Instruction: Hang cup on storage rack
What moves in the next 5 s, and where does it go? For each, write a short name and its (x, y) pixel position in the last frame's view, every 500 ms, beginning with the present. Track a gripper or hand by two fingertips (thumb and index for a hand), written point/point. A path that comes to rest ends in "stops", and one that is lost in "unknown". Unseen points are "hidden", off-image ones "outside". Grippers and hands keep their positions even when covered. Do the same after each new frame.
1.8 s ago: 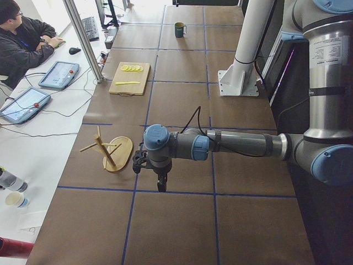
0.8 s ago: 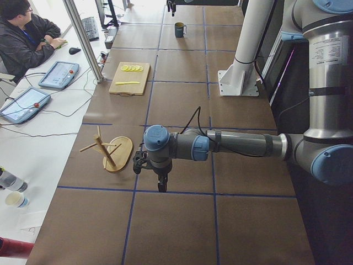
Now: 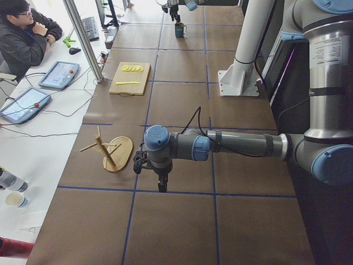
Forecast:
dark teal mug: (180, 30) (180, 30) (179, 30) (176, 32) (172, 34) (172, 41) (173, 52) (175, 65) (177, 73) (178, 76) (179, 76)
hand on the left: (38, 24)/(44, 26) outside outside outside (34, 23)/(39, 21) stops
robot's left gripper: (165, 189)/(166, 170) (165, 189)/(166, 170) (165, 189)/(166, 170) (165, 189)/(166, 170) (164, 189)/(166, 170) (165, 187)/(166, 168) (165, 183)/(167, 164) (165, 183)/(167, 164) (165, 184)/(167, 165) (165, 183)/(167, 164) (163, 181)/(165, 162)
robot's right gripper: (178, 25)/(174, 21) (181, 29)/(176, 25) (179, 29)/(177, 28) (177, 29)/(177, 29) (173, 30)/(173, 30) (173, 39)/(173, 39) (175, 50)/(175, 50) (178, 65)/(179, 65) (181, 72)/(181, 71) (180, 73)/(183, 70) (172, 64)/(178, 58)

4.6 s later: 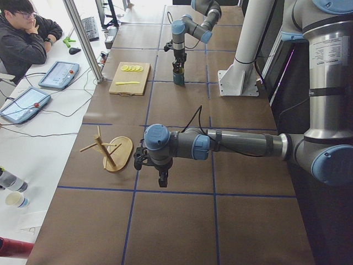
robot's left gripper: (165, 183)/(167, 164) (163, 181)/(165, 162) (156, 175)/(159, 157) (149, 163)/(156, 146) (148, 136)/(159, 123) (154, 111)/(165, 101) (162, 95)/(173, 88) (172, 88)/(182, 81) (178, 87)/(188, 81) (178, 85)/(188, 80) (177, 83)/(186, 78)
robot's right gripper: (179, 73)/(183, 69) (170, 60)/(175, 54) (161, 37)/(164, 31) (162, 17)/(161, 12) (173, 4)/outside (182, 3)/outside stops

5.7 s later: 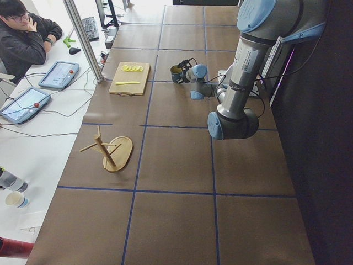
dark teal mug: (177, 74) (165, 75) (153, 77) (141, 78) (129, 80) (118, 84) (113, 94) (108, 104) (107, 111) (105, 118) (103, 124)
hand on the left: (29, 23)/(31, 18) (23, 23)/(23, 20) (18, 24)/(15, 22) (16, 25)/(12, 24) (18, 26)/(13, 24) (19, 27)/(14, 25) (20, 26)/(14, 24) (20, 26)/(15, 24) (31, 30)/(29, 30) (42, 34)/(44, 36) (51, 37)/(54, 41)
robot's left gripper: (180, 81)/(182, 80) (178, 78)/(179, 77) (165, 81)/(166, 78) (149, 81)/(148, 78) (133, 78)/(131, 76) (128, 77)/(126, 75) (120, 89)/(117, 87) (117, 99)/(113, 97) (113, 106)/(109, 105) (110, 111)/(107, 110) (113, 120)/(110, 119)

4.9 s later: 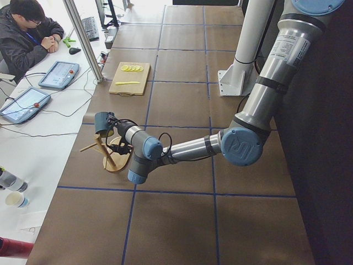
dark teal mug: (104, 124) (102, 127) (99, 131) (99, 132) (100, 132) stops
robot's left gripper: (112, 118)/(109, 117) (115, 124)/(111, 122) (122, 127)/(107, 122) (129, 119)/(115, 111) (136, 127)/(127, 111) (133, 138)/(133, 120) (124, 155)/(131, 137) (108, 177)/(120, 161) (101, 194)/(115, 178) (135, 201)/(141, 181) (151, 196)/(153, 176)

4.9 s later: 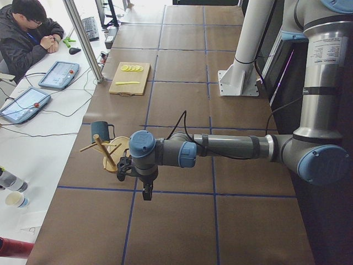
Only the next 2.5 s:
robot's left gripper: (149, 197)/(152, 177) (154, 192)/(156, 172) (160, 188)/(161, 168) (158, 190)/(161, 170) (162, 198)/(165, 178) (165, 200)/(167, 179)

